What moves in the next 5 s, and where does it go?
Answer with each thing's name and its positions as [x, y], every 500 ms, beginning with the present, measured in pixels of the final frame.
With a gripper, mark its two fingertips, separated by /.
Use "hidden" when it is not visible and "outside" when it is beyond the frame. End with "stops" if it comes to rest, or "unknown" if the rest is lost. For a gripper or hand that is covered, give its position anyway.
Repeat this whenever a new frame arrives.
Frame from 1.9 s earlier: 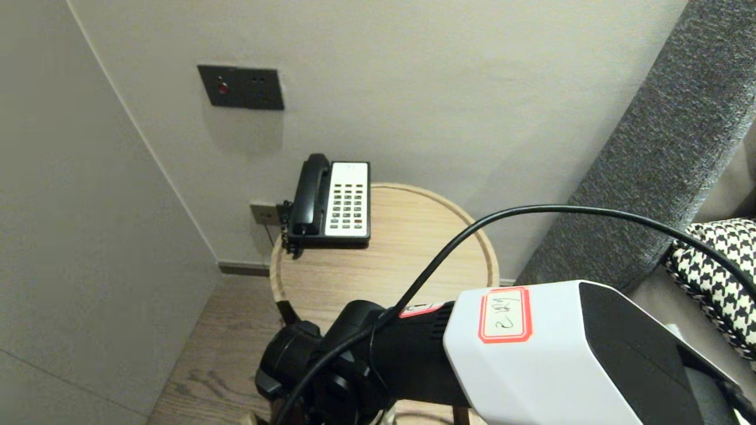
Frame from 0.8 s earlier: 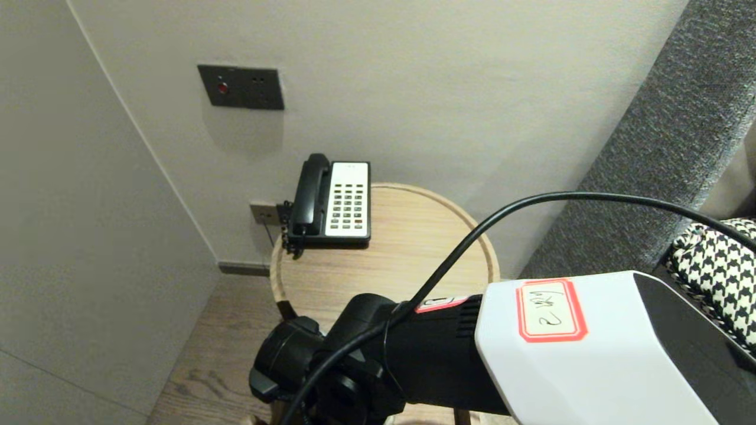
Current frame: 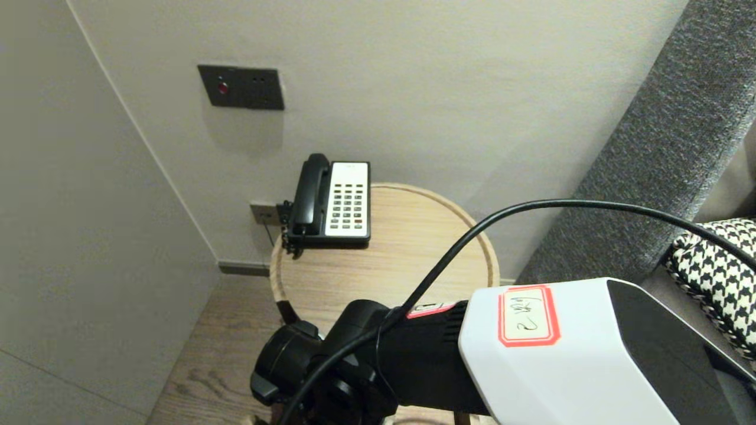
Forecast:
robot's right gripper: outside/[389, 376] outside/[388, 380] outside/[385, 379] outside/[386, 380] outside/[386, 382] outside/[388, 380] outside/[393, 387] outside/[393, 398] outside/[391, 402] outside/[381, 421] outside/[381, 417]

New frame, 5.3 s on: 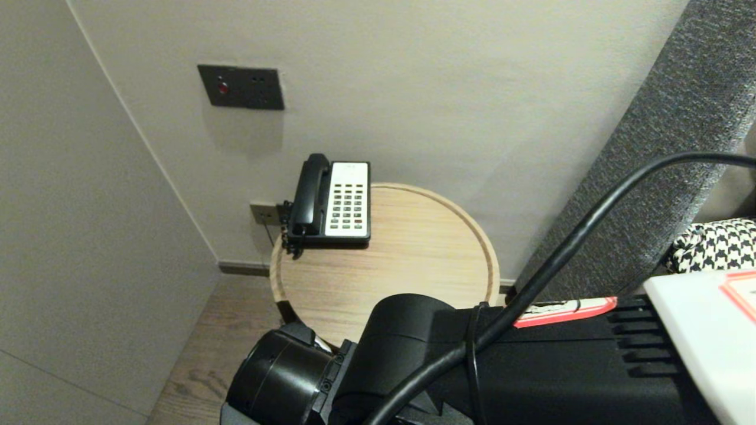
white round disc: hidden hidden hidden [409, 294] [409, 288] [408, 283] [409, 292] [411, 303] [411, 305] [415, 302] [426, 303]
robot's right gripper: outside/[380, 413] outside/[381, 397] [346, 374]/[403, 325] [383, 319]/[432, 282] [391, 313]/[436, 275] [391, 306]/[430, 264] [398, 325]/[431, 275] [404, 335]/[432, 282] [404, 337]/[432, 283] [404, 332]/[436, 274] [404, 320]/[442, 263]

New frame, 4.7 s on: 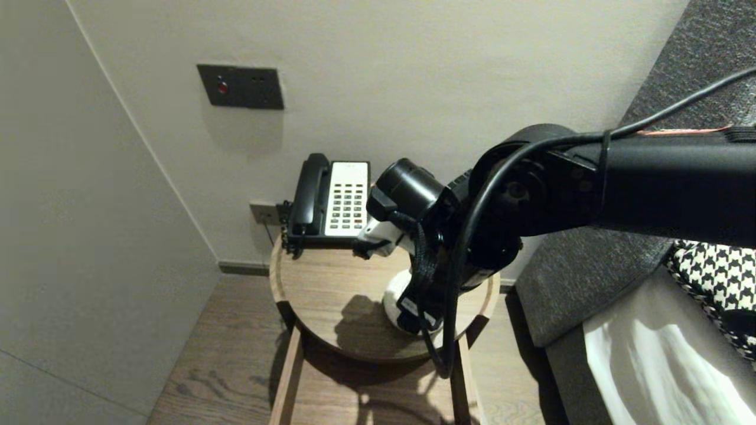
white round disc: [418, 300] [434, 305] stops
curved wooden drawer: [376, 404] [376, 404] [376, 404] [376, 404] [376, 404] [376, 404] [376, 404] [376, 404] [376, 392] [378, 368] [380, 340]
robot's right gripper: [405, 323]/[440, 265] [403, 317]/[443, 261] [428, 276]/[465, 243] [546, 325]/[548, 323] outside outside outside outside outside [478, 380]/[480, 379] [472, 346]/[473, 345]

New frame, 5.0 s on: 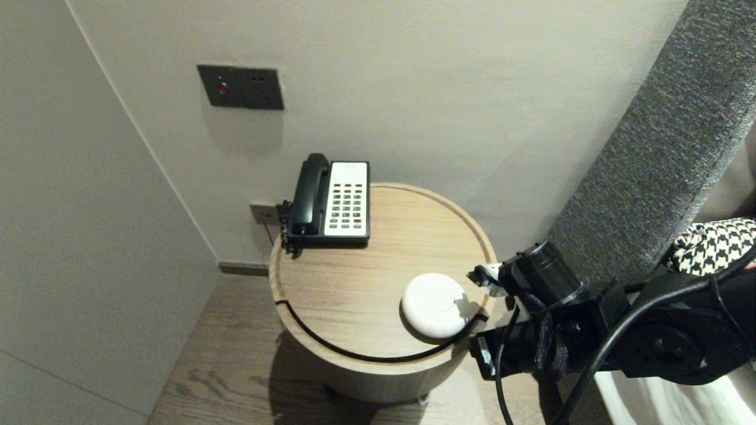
robot's right gripper: [472, 346]/[473, 345] [474, 341]/[476, 340] [491, 357]/[492, 357] [596, 375]/[598, 375] [712, 342]/[715, 343] outside outside outside outside outside outside

